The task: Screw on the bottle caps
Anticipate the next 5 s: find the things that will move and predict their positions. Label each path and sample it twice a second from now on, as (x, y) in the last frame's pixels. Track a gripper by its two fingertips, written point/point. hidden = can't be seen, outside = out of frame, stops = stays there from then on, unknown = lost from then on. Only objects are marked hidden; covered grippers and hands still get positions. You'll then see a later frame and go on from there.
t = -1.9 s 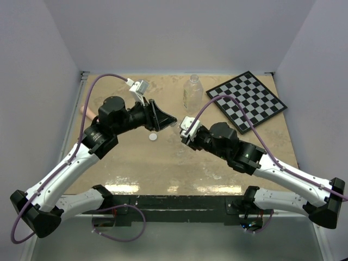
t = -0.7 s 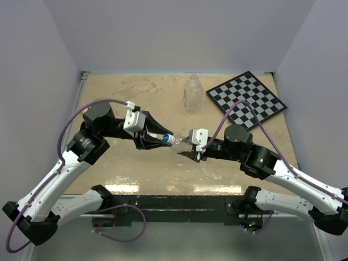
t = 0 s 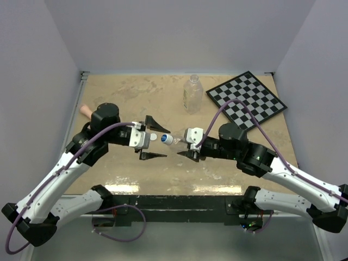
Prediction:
small clear bottle: (183, 145) (184, 126) (184, 128) (183, 129) (184, 131) (185, 137) (182, 149) (179, 143) (182, 131) (184, 128) (184, 127)
blue and white bottle cap: (166, 139) (173, 116) (172, 118) (172, 119) (172, 121) (172, 129) (165, 144) (164, 137) (169, 122) (172, 117) (172, 117)
robot's left gripper: (170, 133)/(167, 155) (154, 105)/(166, 116) (165, 108)/(174, 110) (169, 112)/(176, 112) (172, 114)/(176, 115) (175, 122)/(177, 128) (173, 142)/(173, 143) (158, 102)/(167, 122) (161, 109)/(171, 114) (166, 114)/(174, 117) (170, 114)/(174, 116)
robot's right gripper: (178, 151)/(179, 141) (183, 131)/(188, 123) (183, 132)/(188, 124) (183, 132)/(188, 124) (183, 132)/(188, 125) (180, 142)/(183, 134) (175, 159)/(175, 149) (175, 146)/(178, 137) (180, 133)/(185, 125) (181, 132)/(186, 124) (182, 131)/(187, 124)

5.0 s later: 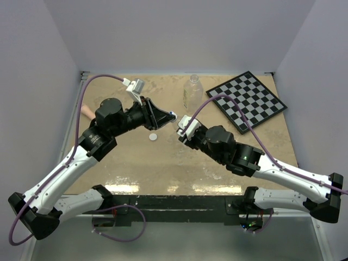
small clear bottle: (184, 127) (188, 137) (187, 153) (184, 145) (184, 135) (184, 128) (184, 128) (185, 129) (187, 140) (186, 147) (186, 137)
blue and white bottle cap: (172, 117) (172, 128) (170, 148) (168, 138) (171, 125) (173, 117) (173, 117) (174, 119) (173, 132) (169, 140) (171, 128)
robot's left gripper: (170, 114)/(174, 116) (174, 123)/(175, 130) (174, 144)/(170, 153) (168, 130)/(168, 152) (159, 107)/(169, 119) (166, 108)/(175, 113) (169, 110)/(175, 113) (172, 113)/(175, 115) (178, 123)/(178, 131) (178, 140)/(174, 151) (160, 107)/(169, 127)
robot's right gripper: (182, 131)/(187, 124) (180, 141)/(183, 132) (179, 160)/(180, 150) (178, 150)/(180, 141) (182, 133)/(187, 125) (182, 131)/(187, 124) (181, 131)/(187, 124) (182, 132)/(187, 125) (182, 143)/(185, 134) (178, 155)/(180, 146) (179, 139)/(183, 130)

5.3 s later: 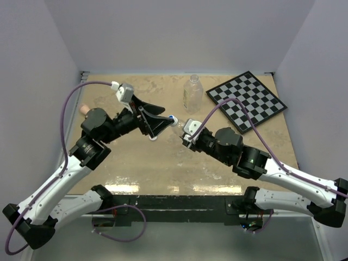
small clear bottle: (185, 130) (185, 129) (185, 129) (186, 133) (186, 143) (182, 147) (183, 135) (183, 129) (184, 130) (186, 136) (185, 146)
blue and white bottle cap: (172, 120) (173, 119) (173, 119) (173, 123) (169, 135) (165, 142) (168, 126) (170, 120) (171, 120) (171, 127) (167, 139)
robot's left gripper: (165, 109)/(173, 119) (170, 112)/(177, 117) (173, 116)/(179, 119) (174, 117)/(177, 120) (175, 133)/(175, 142) (172, 128)/(171, 150) (161, 111)/(169, 122) (169, 113)/(175, 118) (172, 116)/(175, 118) (176, 121)/(178, 127) (175, 138)/(174, 148)
robot's right gripper: (180, 134)/(185, 126) (181, 133)/(186, 125) (182, 133)/(187, 125) (181, 135)/(185, 127) (177, 151)/(179, 141) (174, 156)/(175, 146) (179, 138)/(183, 130) (180, 134)/(185, 126) (180, 134)/(185, 126) (181, 141)/(185, 132) (176, 154)/(177, 144)

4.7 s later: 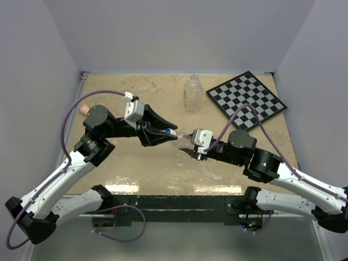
small clear bottle: (188, 141) (182, 149) (181, 141) (180, 136) (176, 130) hidden hidden (123, 111) stops
blue and white bottle cap: (171, 133) (164, 145) (164, 133) (166, 125) (164, 119) hidden hidden hidden hidden hidden hidden
robot's left gripper: (178, 128)/(178, 137) (175, 129)/(172, 151) (155, 107)/(165, 130) (165, 113)/(173, 127) (169, 117)/(172, 123) (139, 98)/(146, 100) (113, 94)/(119, 94) (115, 97)/(121, 97) (115, 97)/(123, 97) (113, 98)/(125, 98) (108, 97)/(126, 98)
robot's right gripper: (178, 147)/(181, 137) (174, 155)/(176, 145) (172, 147)/(175, 138) (172, 139)/(176, 131) (171, 140)/(178, 128) (175, 141)/(189, 122) (177, 140)/(192, 122) stops

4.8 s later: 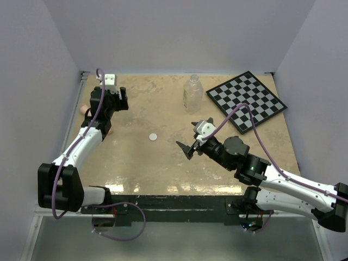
large clear bottle with label: (193, 95) (193, 95) (193, 95) (193, 95) (194, 98) (193, 104) (186, 119) (183, 120) (184, 122) (184, 132) (183, 138)
robot's left gripper: (110, 97)/(126, 98) (100, 94)/(120, 94) (107, 99)/(126, 103) (110, 100)/(129, 105) (111, 100)/(130, 105) (116, 100)/(134, 107) (138, 109)/(153, 121) (154, 120)/(166, 136) (161, 121)/(173, 136) (151, 119)/(165, 129) (151, 119)/(167, 129)
robot's right gripper: (177, 141)/(191, 123) (182, 120)/(201, 109) (189, 86)/(208, 81) (188, 84)/(204, 80) (189, 82)/(198, 79) (193, 89)/(203, 85) (185, 108)/(195, 103) (185, 111)/(193, 104) (187, 113)/(196, 107) (181, 125)/(191, 119) (177, 129)/(190, 121)

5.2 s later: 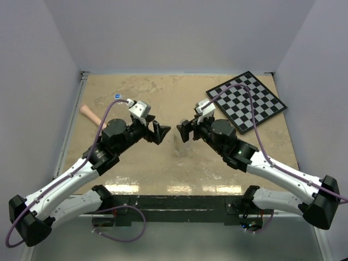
robot's left gripper: (155, 117)/(170, 127) (160, 131)/(172, 143) (163, 138)/(174, 152) (167, 135)/(178, 148) (171, 138)/(181, 150) (172, 138)/(183, 150) (174, 136)/(185, 148) (174, 136)/(185, 148) (175, 136)/(185, 148) (176, 134)/(186, 146) (179, 132)/(189, 143)
robot's right gripper: (178, 125)/(194, 115) (180, 123)/(198, 112) (178, 124)/(196, 112) (179, 123)/(197, 112) (181, 124)/(198, 112) (181, 123)/(199, 112) (181, 123)/(199, 113) (181, 121)/(195, 112) (178, 120)/(187, 114) (181, 120)/(187, 116) (182, 120)/(187, 116)

